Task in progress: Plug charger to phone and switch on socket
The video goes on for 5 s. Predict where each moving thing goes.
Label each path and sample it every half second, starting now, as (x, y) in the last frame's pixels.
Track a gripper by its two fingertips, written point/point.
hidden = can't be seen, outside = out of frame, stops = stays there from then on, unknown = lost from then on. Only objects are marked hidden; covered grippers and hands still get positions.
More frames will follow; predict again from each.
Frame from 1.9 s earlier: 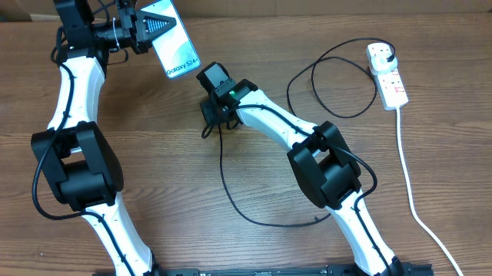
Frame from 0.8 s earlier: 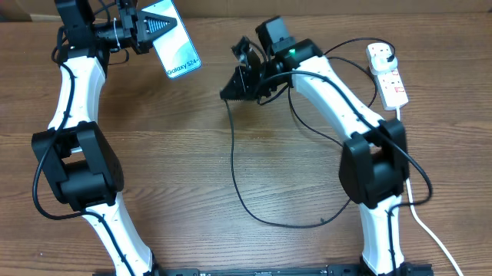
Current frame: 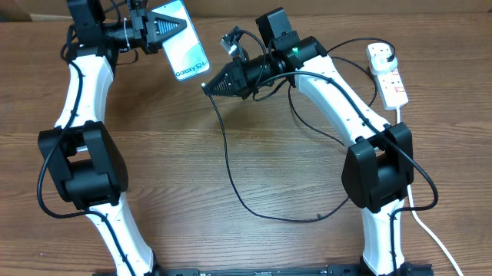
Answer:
black charger cable plug: (206, 89) (204, 86) (203, 83) (202, 81) (203, 79) (203, 77) (205, 75) (206, 73) (207, 73) (208, 74) (235, 94)
robot's right gripper: (208, 92)/(208, 92) (205, 88)/(205, 88) (204, 87)/(204, 87) (204, 82)/(204, 82) (205, 81)/(205, 81) (205, 78)/(205, 78) (207, 75)/(207, 75) (208, 74)/(208, 74) (207, 70)/(207, 70) (211, 76)/(211, 76) (235, 96)/(236, 96)

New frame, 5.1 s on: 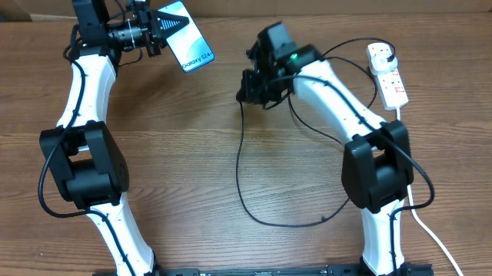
Galaxy smartphone: (186, 37) (186, 37) (186, 37) (186, 37) (186, 37) (189, 38) (194, 40) (199, 41) (203, 42) stops
black charger cable plug: (241, 98) hidden hidden hidden hidden (220, 88) (219, 87) (218, 85) stops
robot's left gripper: (187, 22)/(187, 22) (187, 22)/(187, 22) (187, 22)/(187, 22) (187, 23)/(187, 22) (188, 23)/(188, 23) (189, 23)/(189, 23) (195, 25)/(195, 24) (206, 27)/(206, 27) stops
robot's right gripper: (240, 100)/(240, 100) (242, 125)/(242, 125) (237, 134)/(249, 133) (239, 136)/(239, 136) (230, 135)/(230, 135) (224, 98)/(224, 98) (221, 99)/(221, 99) (221, 97)/(221, 97) (220, 94)/(220, 94) stops

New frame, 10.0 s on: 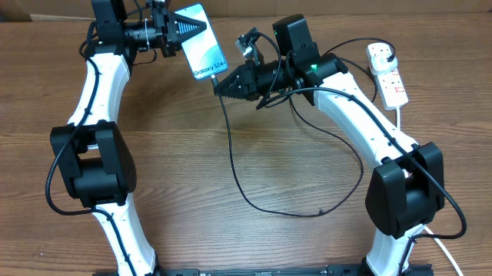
Galaxy smartphone: (201, 41) (201, 41) (201, 42) (201, 43) (199, 44) (199, 60) (201, 94) (204, 113) (204, 115) (208, 115) (209, 115)
black charger cable plug: (214, 81) (214, 80) (213, 81) (213, 82) (211, 84) (211, 99) (212, 128) (213, 145) stops
robot's left gripper: (205, 27)/(205, 27) (205, 27)/(205, 27) (203, 26)/(203, 26) (203, 26)/(203, 26) (206, 29)/(206, 29) (204, 42)/(204, 42) (206, 95)/(206, 95) (206, 105)/(206, 105) (197, 107)/(203, 105) (195, 107)/(206, 103) (183, 106)/(203, 99)
robot's right gripper: (217, 91)/(217, 91) (216, 89)/(216, 89) (213, 86)/(213, 86) (212, 86)/(213, 87) (217, 86)/(223, 89) (251, 76)/(262, 83) (261, 86)/(277, 93) (257, 91)/(275, 97) (258, 93)/(277, 99) (259, 95)/(278, 101) (261, 96)/(281, 102)

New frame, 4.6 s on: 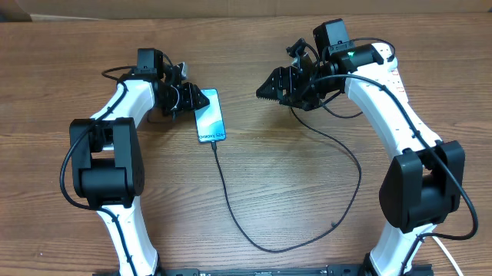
robot's left gripper: (194, 107)/(205, 103) (177, 108)/(199, 100) (121, 77)/(152, 62) stops
robot's right gripper: (260, 96)/(279, 102) (263, 95)/(283, 101) (316, 68)/(337, 78) (341, 75)/(368, 87) (359, 68)/(390, 84) (392, 55)/(416, 76) (401, 64)/(423, 86) (404, 67)/(425, 89) (400, 71)/(421, 92) (398, 73)/(419, 94) (394, 74)/(416, 93)

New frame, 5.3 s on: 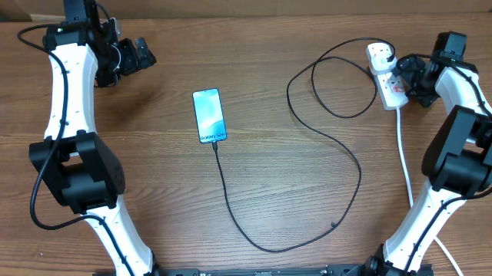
robot's right gripper: (397, 70)/(418, 92) (397, 71)/(417, 93) (397, 71)/(416, 93) (396, 71)/(416, 93) (394, 74)/(414, 95) (386, 78)/(407, 97) (402, 71)/(422, 86) (387, 52)/(429, 69) (399, 74)/(448, 85) (401, 81)/(450, 90) (414, 61)/(471, 64)

